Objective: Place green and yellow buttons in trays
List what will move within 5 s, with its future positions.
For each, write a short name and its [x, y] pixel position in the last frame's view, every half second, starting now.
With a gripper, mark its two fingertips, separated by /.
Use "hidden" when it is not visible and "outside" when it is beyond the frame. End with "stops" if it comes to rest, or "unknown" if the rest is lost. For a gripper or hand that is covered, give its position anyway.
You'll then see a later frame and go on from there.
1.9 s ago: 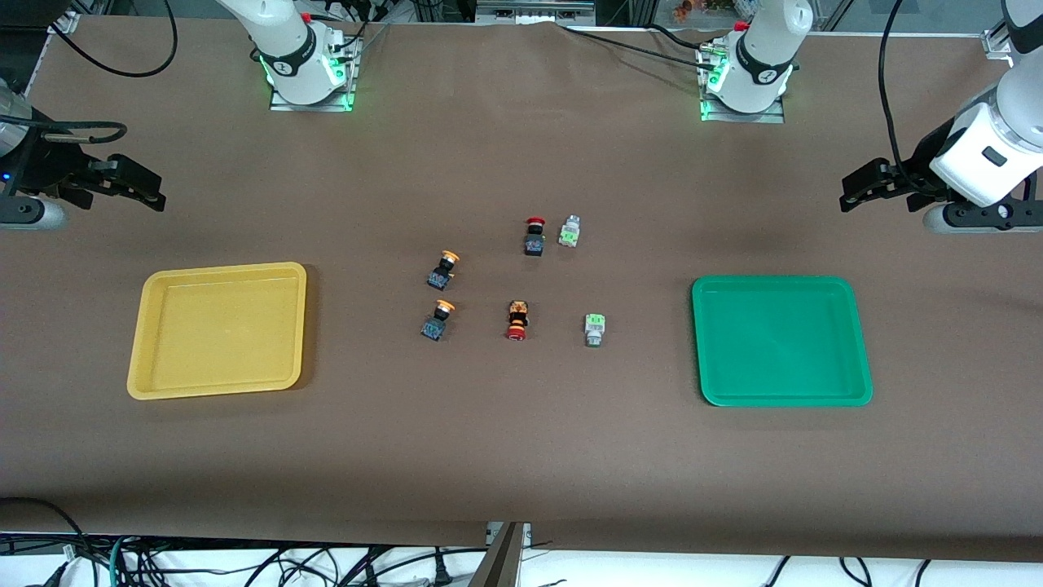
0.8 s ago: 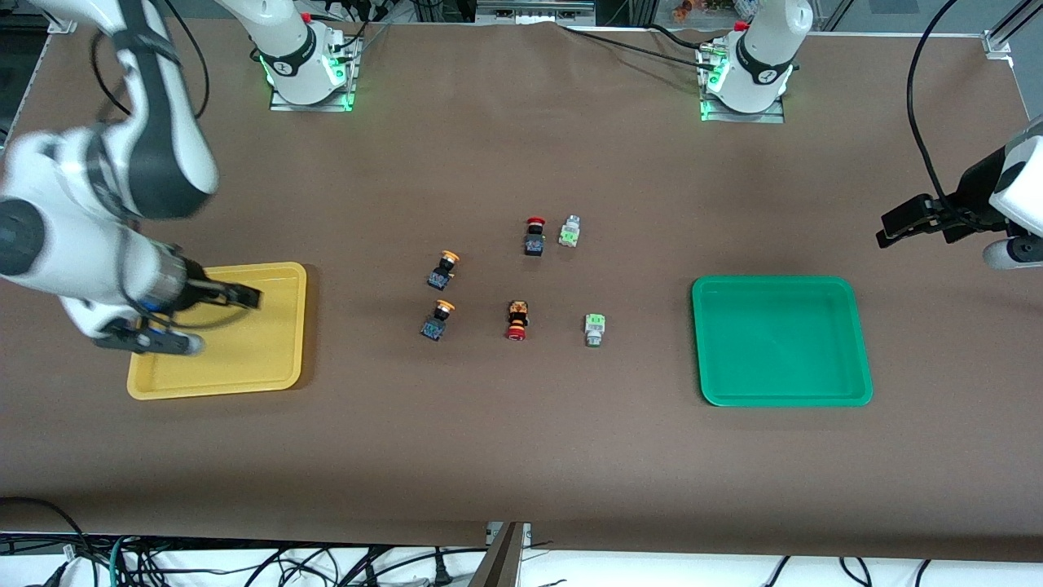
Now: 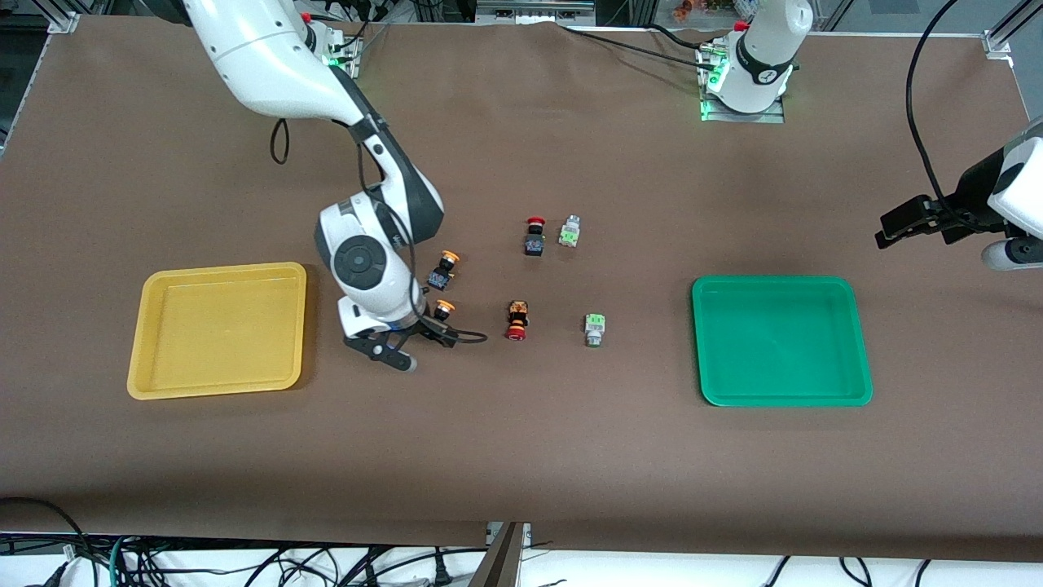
yellow-capped black button: [437, 320] [442, 320] [372, 328] [254, 319] [187, 315] hidden [197, 318] [197, 318] [197, 318] [197, 318] hidden
yellow-capped black button: [443, 269] [443, 269] [443, 269] [443, 269] [443, 269] [443, 269] [443, 269] [444, 269] [405, 283] [288, 319] [253, 320]
robot's left gripper: [879, 242]/[941, 237] [879, 242]/[941, 237] [880, 242]/[941, 237] [871, 248]/[931, 244] [752, 263]/[806, 257] [630, 303]/[675, 291] [599, 333]/[640, 322] [577, 330]/[618, 321] [575, 327]/[610, 320] [595, 334]/[613, 332] [659, 343]/[679, 343]
robot's right gripper: [404, 325]/[443, 342] [426, 332]/[456, 345] [359, 350]/[377, 354] [199, 342]/[218, 342] [193, 341]/[226, 340] [352, 318]/[395, 330] [423, 291]/[463, 305] [420, 275]/[456, 289] [410, 288]/[427, 294] [258, 330]/[277, 331] [239, 328]/[263, 328]

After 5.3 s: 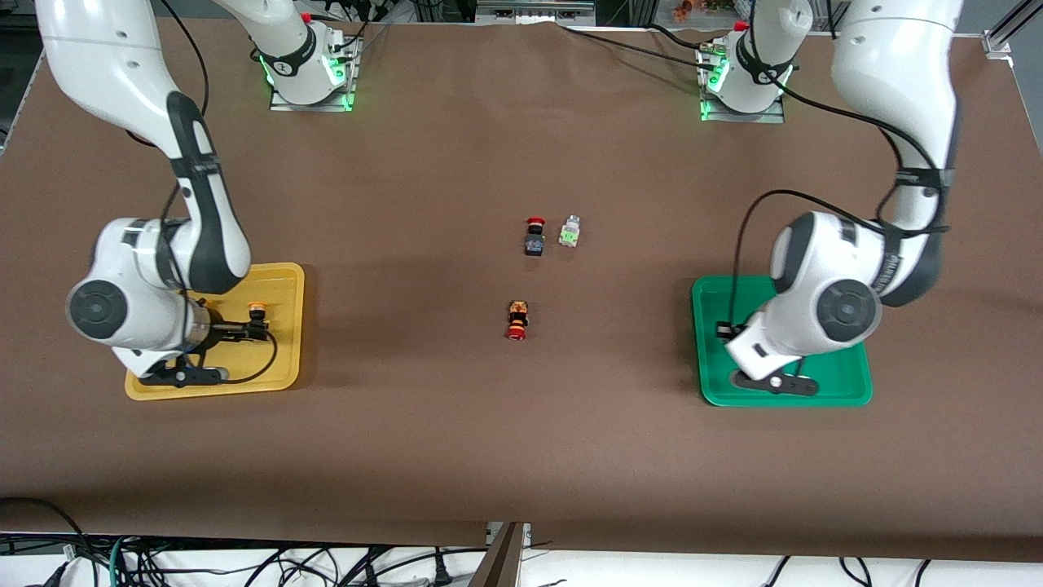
robot's left gripper: [728, 339]/[750, 342] [742, 324]/[769, 328] [684, 294]/[731, 300] [598, 240]/[643, 246] [550, 214]/[590, 217] [556, 224]/[596, 226] [563, 230]/[583, 230] [580, 244]/[597, 243] [671, 286]/[691, 289] [708, 323]/[727, 327] [713, 331]/[755, 339]
robot's right gripper: [212, 336]/[255, 336] [140, 288]/[198, 289] [80, 223]/[146, 221] [67, 207]/[133, 206] stops

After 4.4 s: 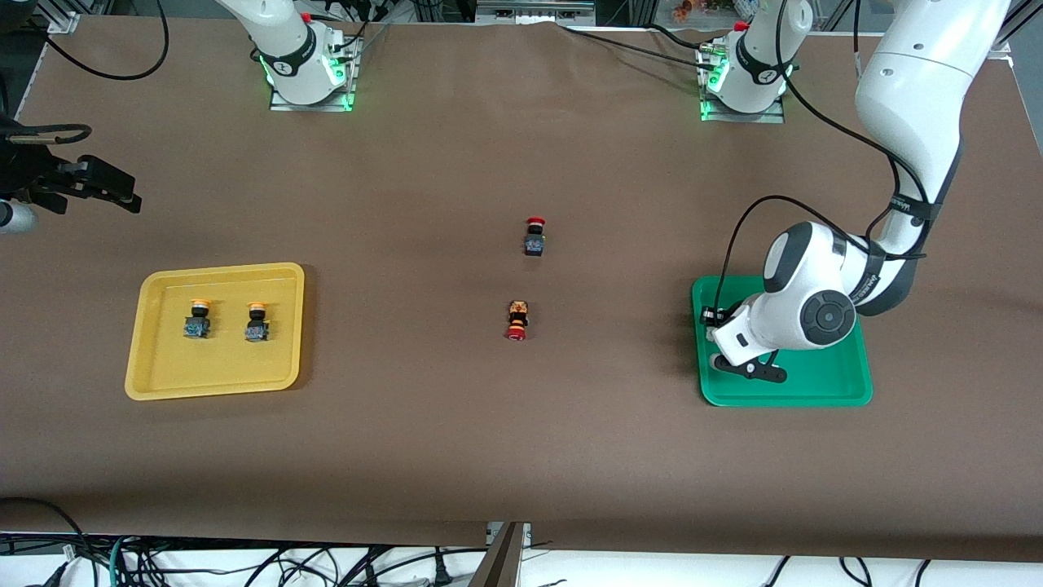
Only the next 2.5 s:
robot's left gripper: [708, 321]/[727, 325] [713, 329]/[751, 337] [736, 338]/[783, 348] [840, 270]/[904, 275] [861, 240]/[930, 245] [895, 193]/[963, 192]

